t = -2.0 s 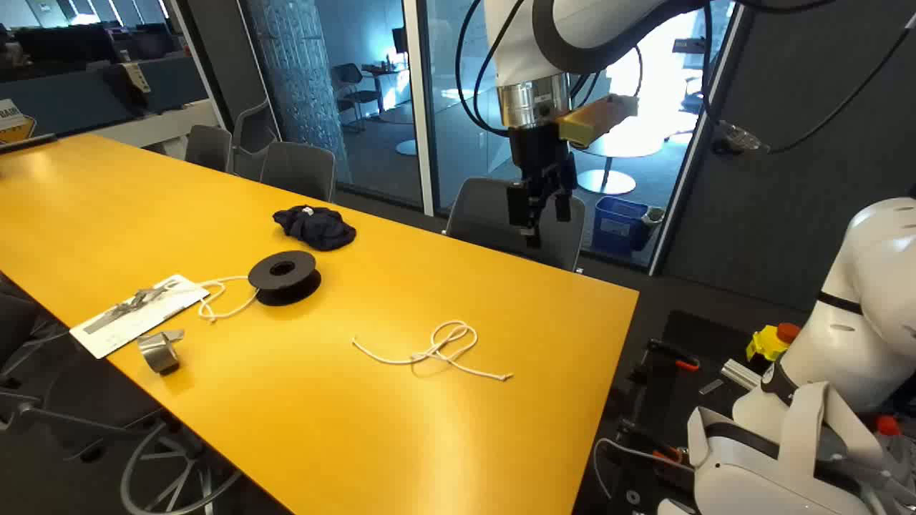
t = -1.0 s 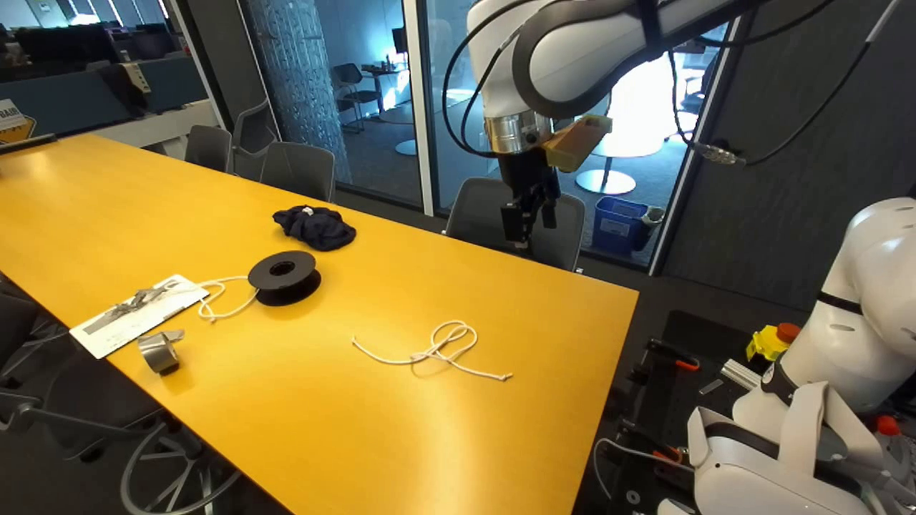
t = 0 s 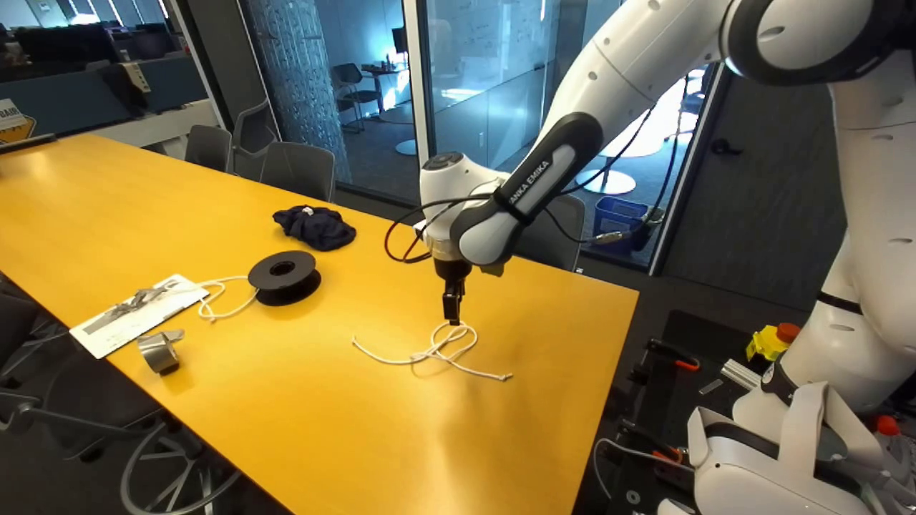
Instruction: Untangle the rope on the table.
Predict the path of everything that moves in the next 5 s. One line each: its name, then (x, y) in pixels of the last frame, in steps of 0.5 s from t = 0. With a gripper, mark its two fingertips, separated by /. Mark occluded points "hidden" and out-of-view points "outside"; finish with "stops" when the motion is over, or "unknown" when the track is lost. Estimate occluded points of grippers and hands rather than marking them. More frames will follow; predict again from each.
white rope: (437, 351) (437, 351) (437, 351) (437, 351) (437, 351) (437, 351) (437, 351) (437, 350) (435, 344) (425, 325) (424, 289)
gripper: (461, 294)/(456, 322) (446, 323)/(444, 351) (436, 331)/(433, 359) (434, 337)/(430, 365) (432, 339)/(427, 366) (431, 340)/(425, 365) (429, 350)/(427, 361) (428, 353)/(428, 355) (429, 337)/(428, 339) (423, 268)/(423, 270) (426, 189)/(425, 191)

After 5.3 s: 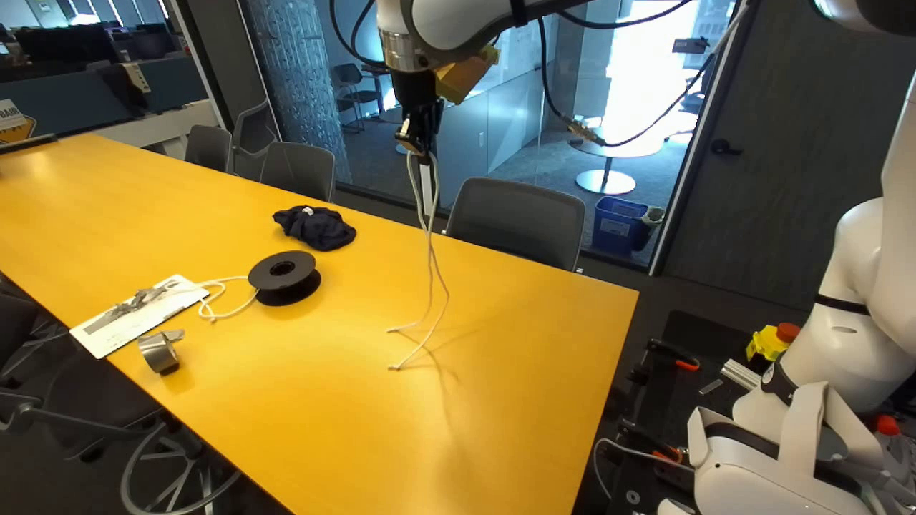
white rope: (424, 269) (422, 268) (425, 274) (444, 285) (474, 302) (488, 315) (492, 322) (497, 325) stops
gripper: (427, 158)/(425, 160) (419, 154)/(417, 156) (406, 175)/(405, 177) (456, 183)/(455, 184) (518, 222)/(517, 223) (555, 262)/(554, 263) (572, 290)/(570, 290) (576, 297)/(574, 298) (583, 289)/(565, 297) (547, 270)/(527, 288) (495, 275)/(483, 299)

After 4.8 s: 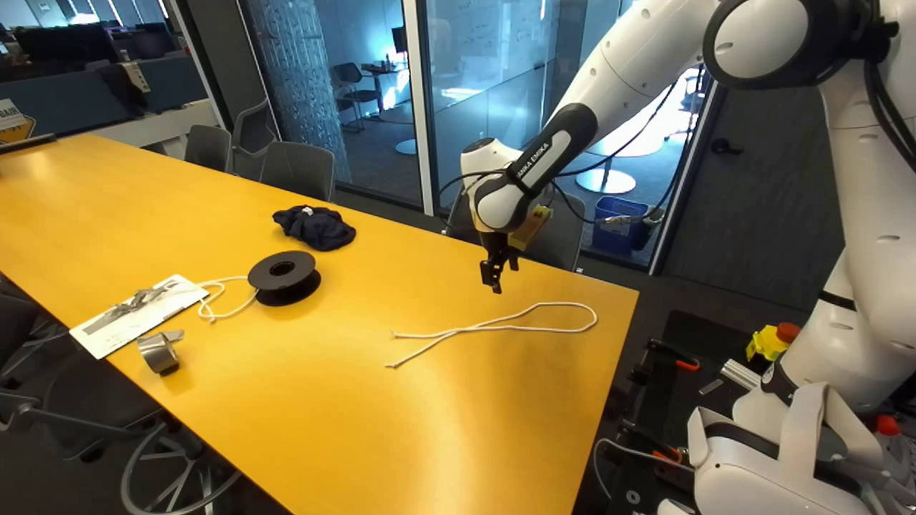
gripper: (515, 270)/(500, 291) (470, 292)/(463, 316) (437, 311)/(437, 336) (421, 321)/(419, 345) (417, 325)/(414, 349) (414, 324)/(410, 349) (412, 324)/(409, 349) (412, 324)/(408, 348) (408, 331)/(407, 341) stops

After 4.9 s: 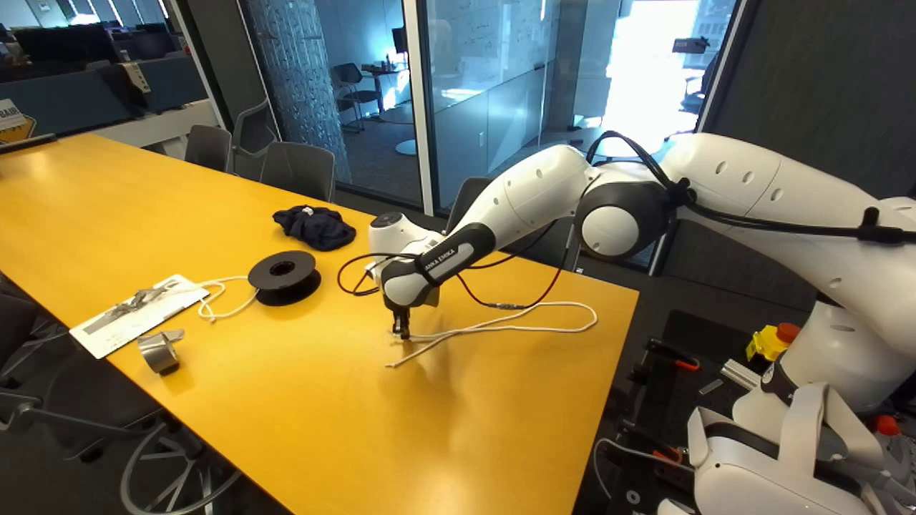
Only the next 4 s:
white rope: (499, 326) (490, 328) (492, 335) (495, 341) stops
gripper: (407, 335)/(407, 337) (391, 332)/(391, 334) (401, 368)/(402, 369) (421, 397)/(421, 399) (429, 395)/(431, 401) (437, 370)/(443, 393) (459, 317)/(462, 348) (505, 281)/(502, 316) (553, 253)/(546, 289)

